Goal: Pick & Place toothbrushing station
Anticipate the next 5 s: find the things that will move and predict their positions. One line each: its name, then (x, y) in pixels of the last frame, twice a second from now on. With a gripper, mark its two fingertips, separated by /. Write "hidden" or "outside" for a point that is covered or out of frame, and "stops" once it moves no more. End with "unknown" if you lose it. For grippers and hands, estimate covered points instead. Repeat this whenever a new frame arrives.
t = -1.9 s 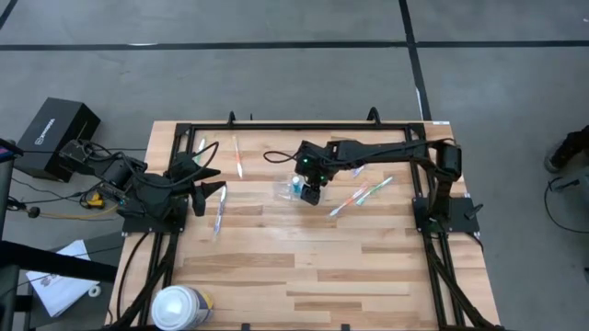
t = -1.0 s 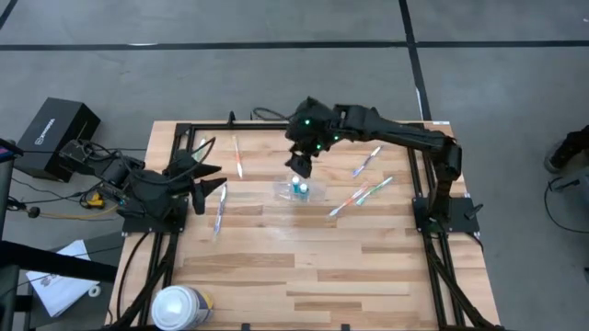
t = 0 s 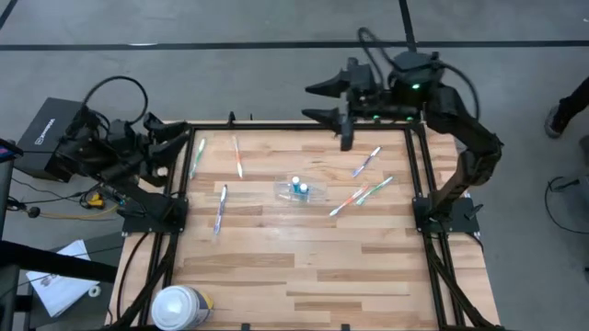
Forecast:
robot's left gripper: (187, 123)/(188, 135) (181, 111)/(185, 121) (144, 90)/(147, 99) (137, 88)/(140, 98) (157, 97)/(163, 108) stops
robot's right gripper: (305, 109)/(308, 89) (301, 99)/(305, 77) (275, 92)/(281, 76) (328, 152)/(332, 141) (345, 196)/(348, 187) (343, 197)/(346, 188) (342, 193)/(344, 183) (343, 195)/(344, 186) (336, 210)/(336, 202) (336, 216)/(335, 207) (338, 217)/(337, 208)

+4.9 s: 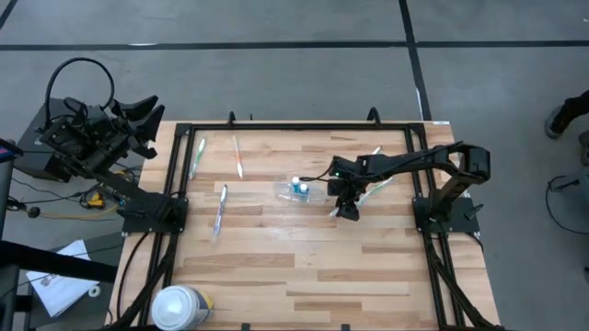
orange toothbrush: (348, 201) (348, 201) (346, 197) (341, 183) (336, 166) (329, 155) (314, 173) (313, 182) (312, 188) (308, 191) (308, 191)
robot's right gripper: (336, 216)/(336, 207) (337, 214)/(337, 207) (335, 207)/(335, 206) (338, 194)/(338, 194) (338, 160)/(338, 160) (328, 147)/(328, 147) (311, 166)/(311, 166) (307, 172)/(307, 172) (317, 184)/(317, 184) (319, 185)/(320, 183) (331, 168)/(334, 163)

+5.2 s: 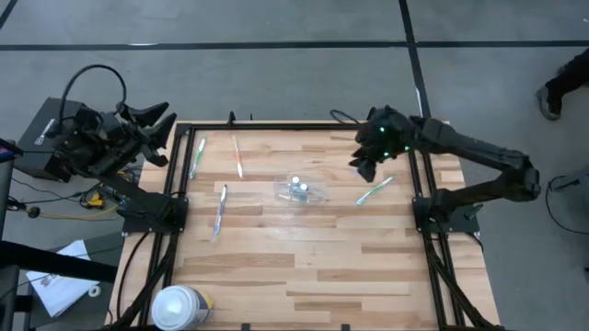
green toothbrush: (375, 190) (374, 190) (373, 190) (372, 190) (373, 190) (370, 194) (365, 192) (358, 178) (336, 145) (311, 149) (311, 152)
robot's left gripper: (171, 104)/(177, 114) (199, 121)/(207, 132) (215, 132)/(223, 142) (215, 129)/(223, 139) (215, 124)/(223, 133) (217, 123)/(225, 132) (223, 128)/(231, 137) (222, 123)/(230, 132) (218, 113)/(224, 123) (224, 120)/(229, 131) (223, 119)/(228, 129)
robot's right gripper: (350, 164)/(353, 157) (379, 194)/(378, 186) (370, 206)/(369, 197) (361, 201)/(359, 193) (361, 201)/(358, 193) (362, 210)/(360, 203) (347, 202)/(347, 202) (340, 170)/(340, 170) (338, 121)/(338, 121) (302, 136)/(302, 136) (315, 129)/(315, 129)

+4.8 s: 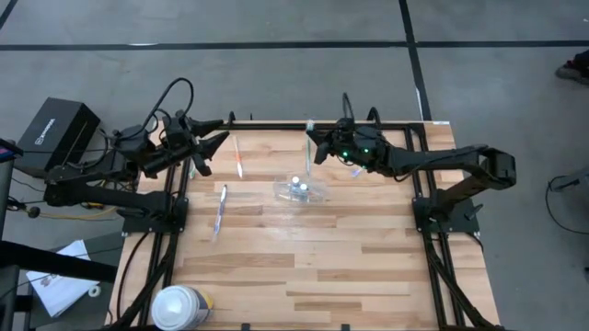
green toothbrush: (308, 150) (314, 156) (320, 163) (321, 168) (317, 174) stops
robot's left gripper: (224, 121)/(229, 131) (224, 114)/(230, 124) (234, 115)/(240, 126) (236, 116)/(242, 126) (235, 115)/(242, 125) (235, 115)/(242, 125) (236, 116)/(242, 126) (236, 116)/(242, 126) (245, 127)/(251, 135) (256, 133)/(261, 141) (257, 134)/(262, 143)
robot's right gripper: (308, 130)/(308, 130) (316, 145)/(316, 145) (325, 149)/(325, 149) (319, 153)/(319, 153) (312, 163)/(312, 163) (311, 165)/(313, 163) (310, 167)/(314, 159) (326, 150)/(332, 142) (351, 127)/(357, 114) (356, 146)/(356, 136) (352, 160)/(352, 151)

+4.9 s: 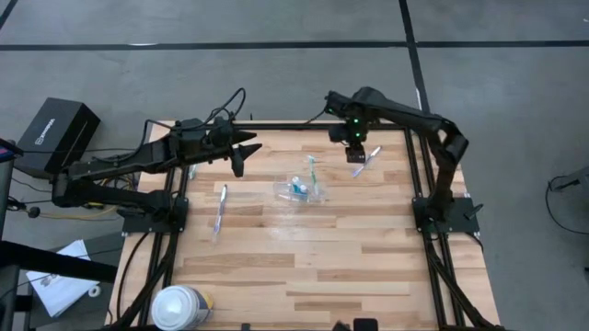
blue toothbrush: (367, 161) (367, 161) (367, 161) (367, 161) (367, 161) (368, 161) (370, 159) (367, 158) (357, 147) (348, 136) (340, 128)
robot's left gripper: (257, 134)/(262, 143) (258, 136)/(262, 145) (258, 135)/(262, 145) (258, 135)/(262, 145) (258, 136)/(262, 145) (257, 136)/(261, 145) (254, 130)/(259, 139) (260, 135)/(265, 144) (265, 132)/(269, 141) (266, 128)/(270, 137) (264, 124)/(269, 133)
robot's right gripper: (351, 158)/(351, 148) (354, 172)/(355, 165) (352, 177)/(353, 170) (350, 173)/(351, 166) (345, 170)/(345, 162) (353, 177)/(354, 170) (359, 181)/(360, 174) (358, 176)/(358, 175) (345, 166)/(345, 166) (334, 134)/(334, 134) (334, 121)/(334, 121)

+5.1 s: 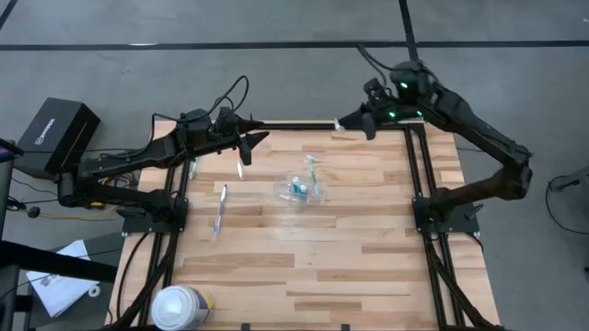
blue toothbrush: (339, 127) (339, 149) (332, 159) (317, 171) (309, 180) (318, 179) (324, 181) (324, 188) (323, 188) (319, 191) (318, 191)
robot's left gripper: (264, 123)/(269, 132) (264, 124)/(269, 132) (266, 128)/(270, 137) (267, 134)/(270, 143) (268, 138)/(270, 146) (268, 138)/(270, 147) (267, 138)/(270, 147) (268, 138)/(270, 147) (268, 138)/(270, 147) (268, 138)/(270, 147) (246, 104)/(248, 115)
robot's right gripper: (338, 122)/(338, 122) (347, 144)/(347, 144) (334, 150)/(334, 150) (310, 160)/(310, 160) (308, 167)/(308, 167) (320, 166)/(320, 166) (326, 170)/(326, 170) (328, 176)/(328, 176) (328, 178)/(329, 178) (327, 172)/(330, 172) (351, 134)/(348, 131)

